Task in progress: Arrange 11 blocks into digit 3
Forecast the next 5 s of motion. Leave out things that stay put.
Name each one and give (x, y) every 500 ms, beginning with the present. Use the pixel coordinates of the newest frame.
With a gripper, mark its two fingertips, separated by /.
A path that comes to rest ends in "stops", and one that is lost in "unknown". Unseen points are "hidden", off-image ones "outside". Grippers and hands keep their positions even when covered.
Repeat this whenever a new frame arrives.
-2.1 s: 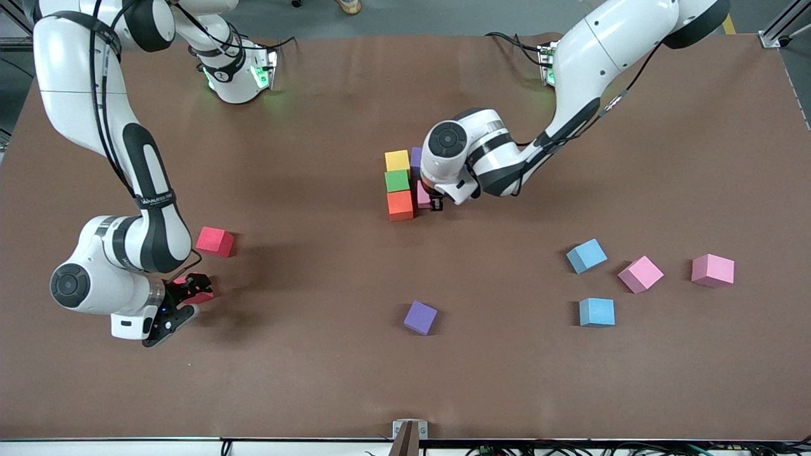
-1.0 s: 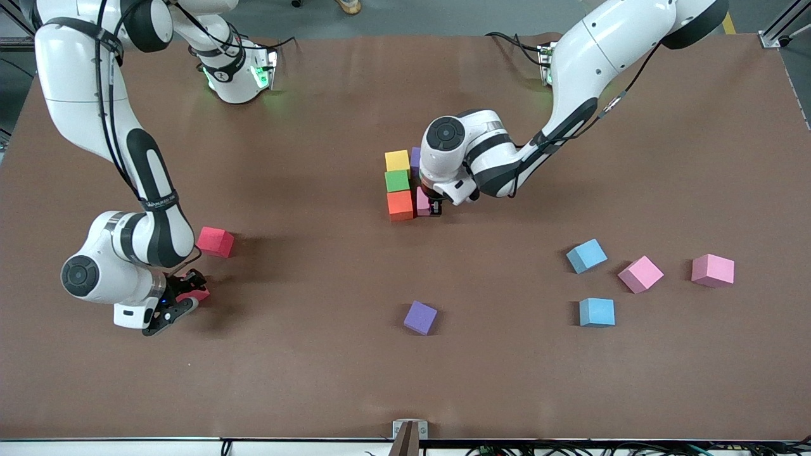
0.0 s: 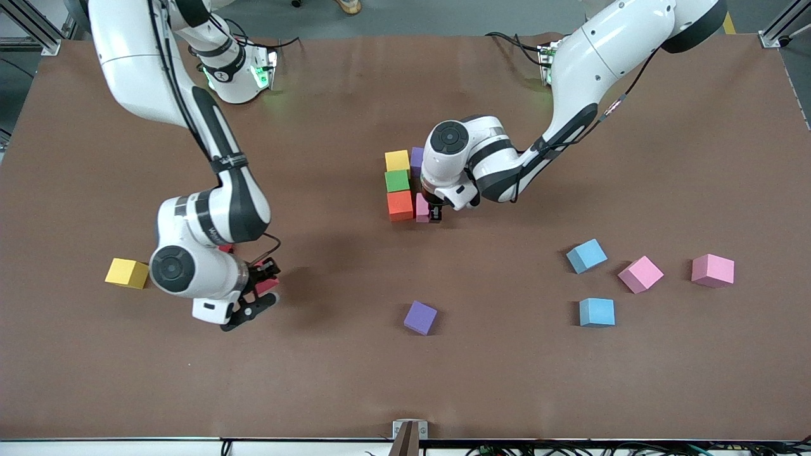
red cube: (261, 280) (267, 278) (273, 275) (274, 275) (274, 275) (275, 275) (285, 271) (330, 257) (376, 243) (390, 239) (393, 236)
robot's left gripper: (432, 217)/(432, 198) (429, 214)/(429, 196) (429, 214)/(429, 196) (424, 213)/(424, 195) (422, 215)/(422, 197) (422, 217)/(422, 195) (425, 217)/(426, 187) (448, 214)/(452, 181) (536, 263)/(550, 227) (585, 260)/(616, 233) (607, 258)/(648, 245)
robot's right gripper: (252, 288)/(272, 276) (266, 283)/(286, 273) (263, 285)/(284, 274) (263, 285)/(284, 275) (263, 285)/(284, 275) (264, 285)/(285, 274) (269, 283)/(290, 273) (314, 264)/(335, 256) (368, 244)/(390, 240) (377, 245)/(397, 242) (379, 241)/(399, 238)

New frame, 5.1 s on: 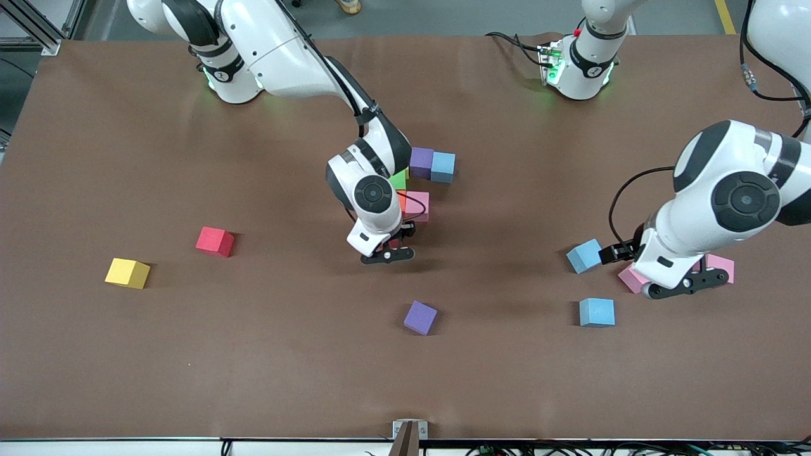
red cube: (214, 241) (214, 241) (214, 241) (214, 241) (214, 241) (214, 241) (214, 241) (215, 241) (215, 242) (219, 240) (235, 241)
robot's left gripper: (609, 258)/(651, 247) (613, 267)/(656, 265) (600, 267)/(640, 268) (567, 276)/(606, 280) (462, 278)/(498, 290) (420, 305)/(453, 321) (412, 316)/(443, 332) (406, 313)/(435, 329) (404, 313)/(434, 328) (408, 312)/(438, 328) (400, 302)/(429, 319)
robot's right gripper: (379, 240)/(399, 237) (383, 236)/(403, 234) (383, 235)/(405, 232) (371, 245)/(404, 242) (299, 259)/(335, 255) (216, 258)/(251, 254) (181, 247)/(215, 246) (184, 240)/(216, 241) (191, 243)/(222, 246) (204, 245)/(224, 246) (220, 244)/(241, 243)

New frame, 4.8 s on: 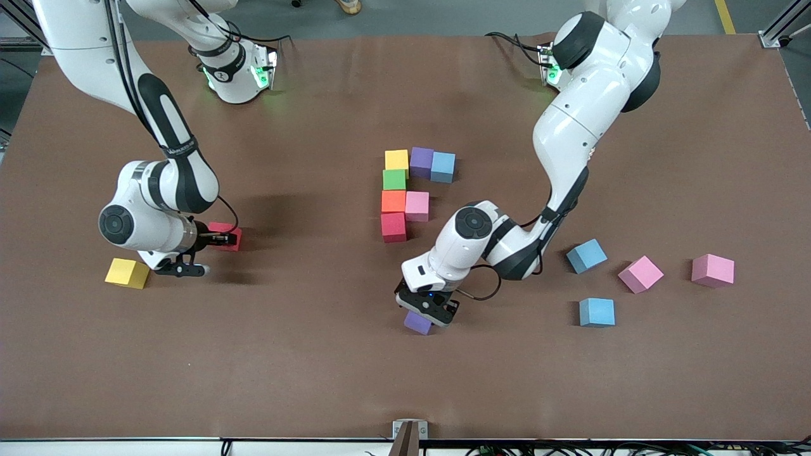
red cube: (224, 237) (251, 246) (296, 253) (342, 260) (384, 265) (391, 262) (394, 259) (396, 257) (396, 255) stops
purple cube: (419, 318) (427, 321) (445, 290) (464, 260) (479, 230) (464, 223) (459, 220) (448, 214) (441, 209) stops
robot's left gripper: (403, 306)/(432, 322) (419, 313)/(440, 328) (454, 308)/(472, 322) (495, 255)/(509, 271) (481, 222)/(487, 240) (467, 215)/(470, 233) (462, 212)/(462, 231) (446, 204)/(449, 222) (443, 201)/(446, 219) (443, 201)/(444, 219) (443, 202)/(444, 226)
robot's right gripper: (211, 241)/(232, 241) (238, 252)/(260, 249) (287, 263)/(310, 258) (340, 269)/(362, 264) (372, 272)/(394, 266) (381, 268)/(402, 263) (383, 264)/(405, 259) (385, 261)/(406, 256) (385, 259)/(406, 254) (379, 256)/(409, 249) (382, 262)/(415, 254)

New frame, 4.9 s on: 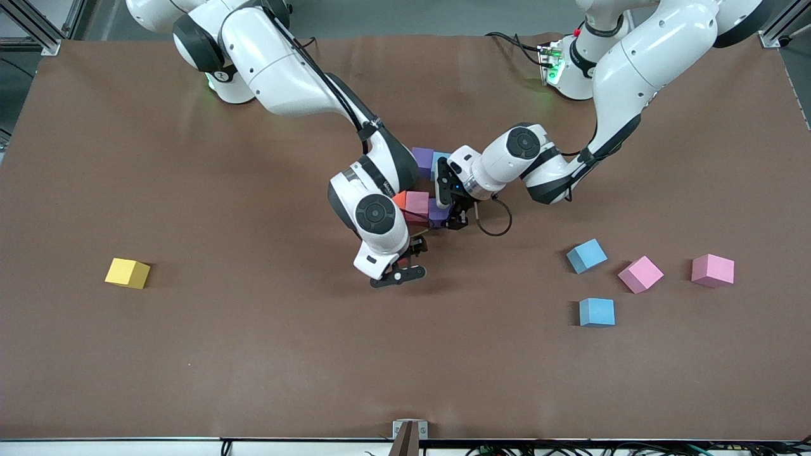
robot's left gripper: (442, 203)/(444, 225) (443, 200)/(446, 229) (439, 198)/(442, 228) (423, 188)/(429, 218) (416, 203)/(433, 233) (454, 252)/(484, 278) (506, 269)/(542, 291) (599, 292)/(642, 308) (610, 295)/(649, 303) (602, 313)/(638, 309) (590, 316)/(624, 313)
robot's right gripper: (382, 261)/(415, 253) (353, 263)/(390, 256) (249, 228)/(292, 222) (165, 143)/(212, 140) (92, 116)/(140, 114) (32, 128)/(81, 128) (22, 166)/(75, 166) (14, 168)/(68, 168) (3, 151)/(58, 152) (7, 147)/(61, 148) (1, 150)/(56, 151)

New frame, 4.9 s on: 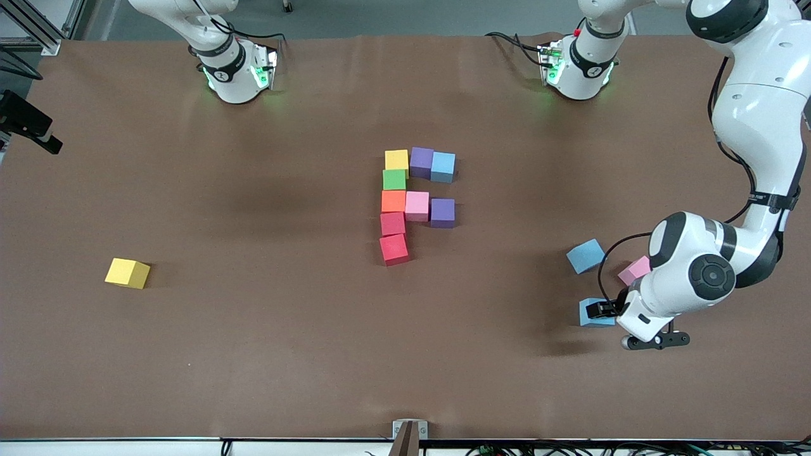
light blue cube: (597, 312) (597, 312) (598, 313) (598, 314) (576, 312) (553, 302) (532, 288) (494, 274) (457, 259) (436, 248) (428, 247)
robot's left gripper: (593, 315)/(627, 311) (585, 318)/(618, 315) (589, 318)/(621, 316) (592, 322)/(612, 320) (572, 322)/(591, 318) (545, 311)/(562, 301) (539, 300)/(555, 288) (498, 286)/(506, 268) (461, 268)/(462, 249) (441, 254)/(440, 236) (434, 253)/(433, 235)

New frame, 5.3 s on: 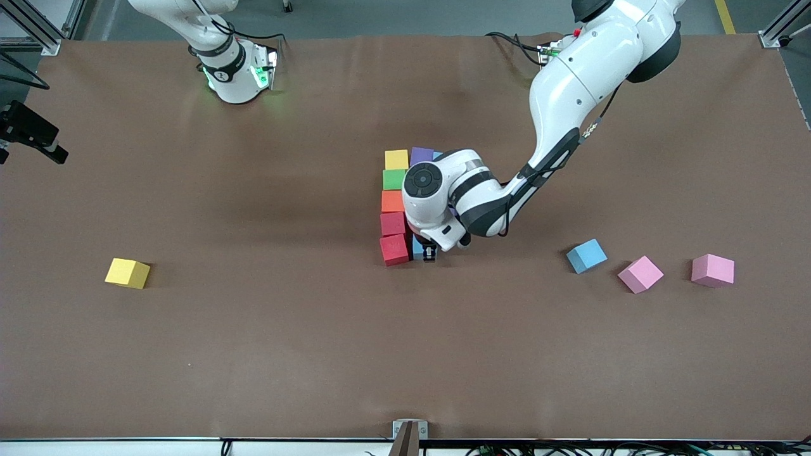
robot's left gripper: (431, 255)/(430, 237) (426, 254)/(426, 236) (425, 257)/(425, 240) (424, 258)/(424, 240) (424, 258)/(424, 240) (424, 259)/(423, 241) (423, 260)/(423, 242) (421, 263)/(421, 239) (410, 265)/(411, 233) (448, 266)/(457, 231) (536, 279)/(564, 253)

